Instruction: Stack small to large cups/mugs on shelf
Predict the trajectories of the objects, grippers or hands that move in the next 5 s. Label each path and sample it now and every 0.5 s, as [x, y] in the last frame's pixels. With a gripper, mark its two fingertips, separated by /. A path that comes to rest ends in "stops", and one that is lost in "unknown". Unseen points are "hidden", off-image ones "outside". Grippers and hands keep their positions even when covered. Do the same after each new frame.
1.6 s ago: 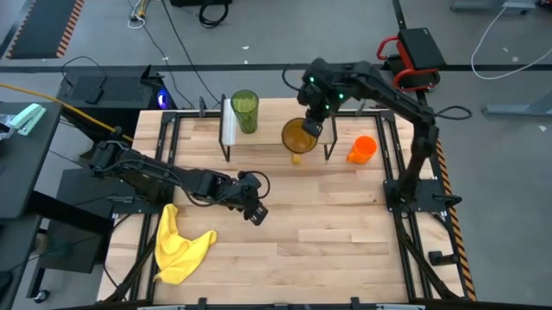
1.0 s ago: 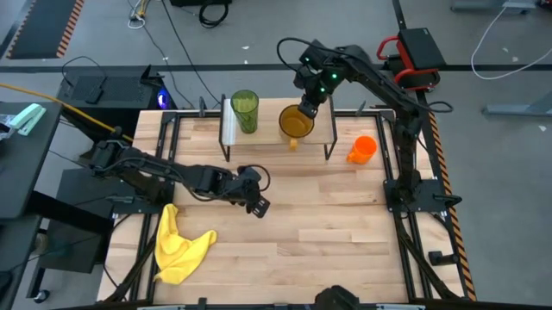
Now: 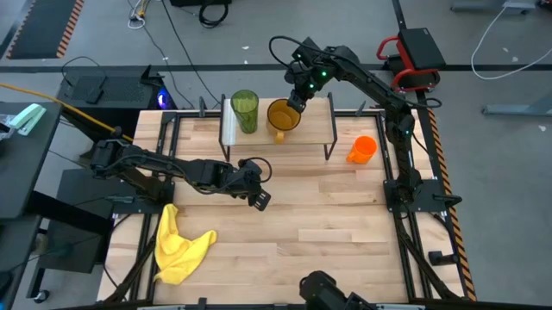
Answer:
robot's right gripper: [288, 105]/[288, 105] [288, 105]/[288, 105] [289, 107]/[289, 107] [287, 108]/[287, 107] [286, 109]/[287, 106] [283, 103]/[286, 99] [299, 82]/[303, 78] [321, 115]/[321, 115] [302, 132]/[302, 131] [296, 123]/[296, 123] [294, 119]/[294, 119]

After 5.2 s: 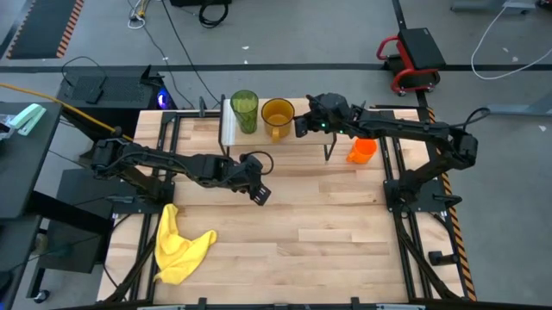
robot's right gripper: [295, 118]/[295, 118] [308, 116]/[308, 116] [335, 130]/[335, 130] [345, 131]/[345, 131] [357, 125]/[357, 124] [377, 133]/[380, 132] [383, 147]/[387, 146] [371, 139]/[374, 139] [372, 135]/[375, 135] [370, 145]/[373, 144] [369, 147]/[372, 146]

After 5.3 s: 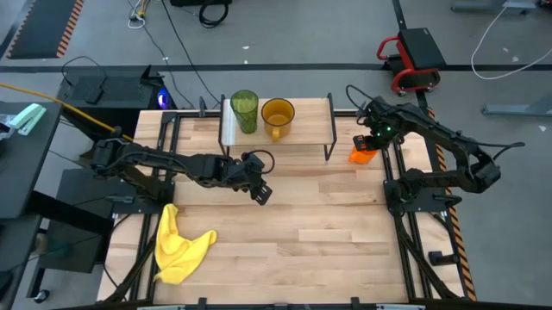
small orange mug: [364, 150] [363, 152] [360, 160] [356, 169] [353, 175] [352, 180] stops
robot's right gripper: [366, 151]/[369, 150] [363, 157]/[365, 157] [358, 164]/[360, 164] [355, 173]/[357, 172] [351, 183]/[353, 182] [346, 187]/[348, 186] [372, 168]/[374, 167] [365, 180]/[367, 180] [357, 175]/[359, 176] [356, 154]/[357, 154] [357, 166]/[358, 166]

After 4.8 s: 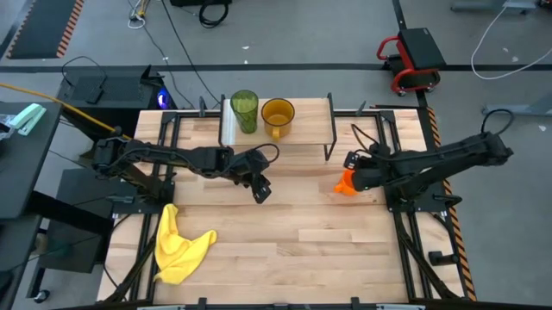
small orange mug: [351, 182] [351, 182] [350, 180] [347, 181] [345, 181] [342, 181] [341, 182] [341, 183] [341, 183] [340, 184] [334, 189]
robot's right gripper: [356, 162]/[357, 162] [359, 167]/[359, 167] [358, 169]/[359, 169] [344, 173]/[344, 173] [341, 177]/[341, 177] [334, 180]/[334, 180] [330, 181]/[330, 181] [345, 165]/[345, 165] [356, 166]/[356, 166] [352, 170]/[352, 170] [344, 174]/[344, 174]

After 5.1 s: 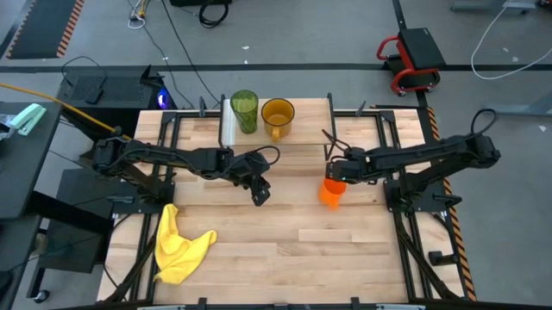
small orange mug: [332, 190] [326, 199] [326, 199] [325, 199] [324, 199] stops
robot's left gripper: [269, 185]/[270, 187] [269, 185]/[270, 187] [259, 190]/[260, 192] [265, 199]/[265, 200] [265, 200]/[266, 201] [266, 202]/[267, 202] [278, 206]/[279, 208] stops
robot's right gripper: [341, 175]/[341, 175] [337, 174]/[337, 174] [341, 189]/[341, 189] [351, 210]/[351, 210] [329, 213]/[329, 213] [325, 215]/[325, 215] [333, 214]/[334, 214] [330, 197]/[334, 198] [335, 193]/[337, 193] [342, 192]/[342, 192] [338, 194]/[338, 194]

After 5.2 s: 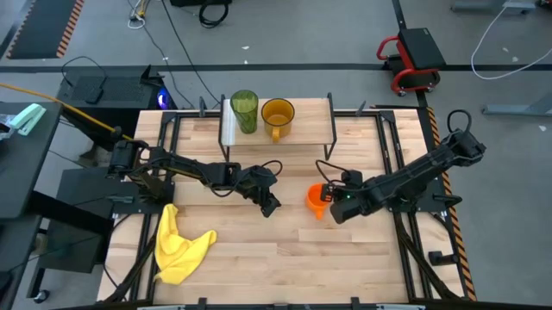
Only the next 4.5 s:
small orange mug: [318, 199] [311, 200] [306, 201] [303, 203] [299, 203] [296, 204] stops
robot's right gripper: [333, 193]/[333, 193] [327, 191]/[327, 191] [321, 192]/[321, 192] [314, 199]/[314, 199] [311, 200]/[311, 200] [323, 205]/[323, 204] [330, 229]/[331, 229] [319, 227]/[321, 227] [309, 222]/[312, 222] [304, 220]/[306, 219]

